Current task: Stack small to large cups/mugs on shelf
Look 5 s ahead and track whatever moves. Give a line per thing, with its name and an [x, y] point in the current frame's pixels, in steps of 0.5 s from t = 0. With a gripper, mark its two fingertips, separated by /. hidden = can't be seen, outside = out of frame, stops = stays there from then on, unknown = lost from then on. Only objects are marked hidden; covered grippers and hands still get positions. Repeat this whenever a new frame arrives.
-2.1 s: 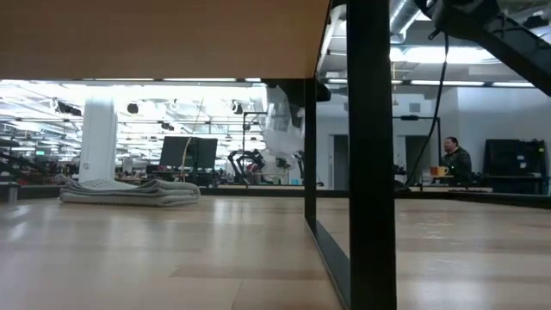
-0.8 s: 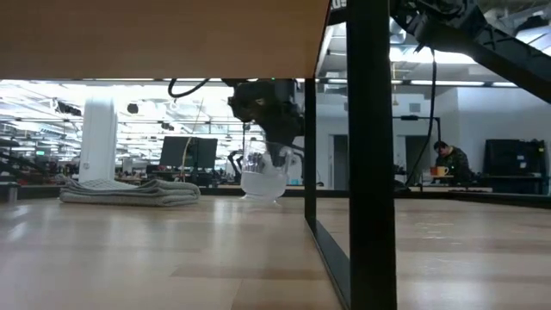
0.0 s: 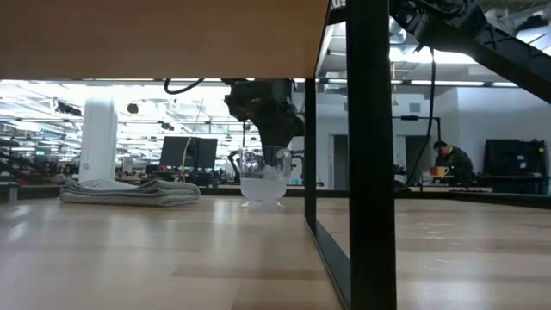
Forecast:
robot's left gripper: [127, 47]/[129, 43] [127, 47]/[129, 44] [127, 47]/[129, 44] [128, 47]/[129, 44] [128, 47]/[129, 44] [128, 46]/[130, 43] [133, 36]/[135, 33] [134, 43]/[137, 40] [146, 33]/[150, 29] [180, 47]/[184, 44] [220, 57]/[221, 52]
robot's right gripper: [270, 163]/[274, 166] [265, 148]/[273, 154] [259, 107]/[268, 116] [257, 45]/[265, 57] [266, 50]/[274, 60] [277, 53]/[284, 65] [296, 43]/[301, 58] [334, 58]/[337, 74] [376, 60]/[376, 76] [386, 72]/[387, 86] [388, 85]/[390, 98]

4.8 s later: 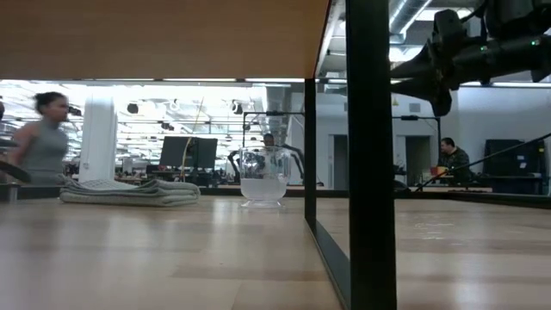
clear glass mug: [265, 177] [265, 177] [265, 177] [265, 177] [265, 177] [265, 177] [263, 176] [258, 175] [253, 173] hidden hidden
robot's left gripper: [209, 53]/[211, 48] [241, 54]/[242, 48] [249, 85]/[250, 80] [255, 99]/[255, 93] [264, 109]/[264, 103] [266, 132]/[267, 127] [262, 146]/[263, 142] [259, 158]/[260, 155] [259, 156]/[260, 155] [246, 158]/[246, 157] [233, 92]/[233, 92]
robot's right gripper: [386, 75]/[388, 89] [390, 94]/[392, 107] [390, 95]/[393, 107] [391, 95]/[393, 107] [391, 95]/[393, 108] [391, 101]/[394, 113] stops

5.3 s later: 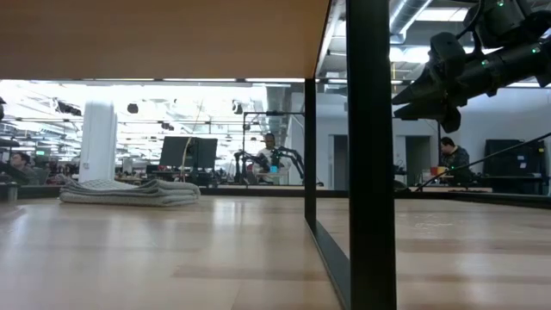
robot's left gripper: [197, 41]/[197, 41] [98, 5]/[98, 5] outside outside outside outside outside outside outside outside outside

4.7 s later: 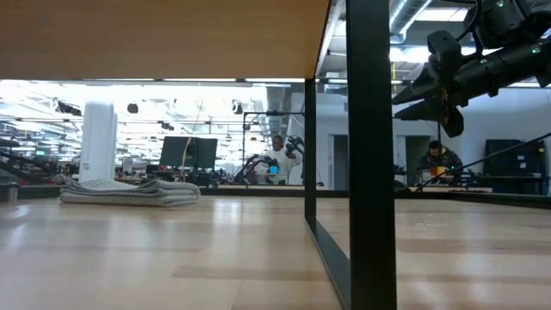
robot's left gripper: outside outside outside outside outside [112, 11]/[114, 8] [114, 34]/[114, 34] [120, 50]/[120, 50] [129, 75]/[129, 75] [153, 84]/[153, 84] [164, 90]/[164, 90]
robot's right gripper: [391, 102]/[395, 116] [391, 102]/[395, 116] [391, 102]/[395, 116] [390, 98]/[394, 112] [391, 106]/[398, 118] [393, 96]/[396, 104] [394, 94]/[396, 103] stops

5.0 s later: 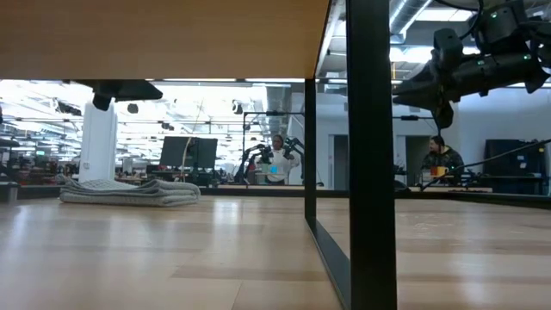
robot's left gripper: [164, 90]/[164, 90] [161, 107]/[161, 107] [158, 121]/[158, 121] [157, 124]/[157, 124] [152, 132]/[152, 132] [152, 121]/[152, 121] [138, 114]/[138, 114] [142, 107]/[142, 107] stops
robot's right gripper: [392, 92]/[392, 100] [392, 95]/[393, 101] [399, 111]/[399, 115] [400, 112]/[400, 113] [406, 108]/[406, 108] [421, 101]/[421, 102] [422, 98]/[422, 98] stops

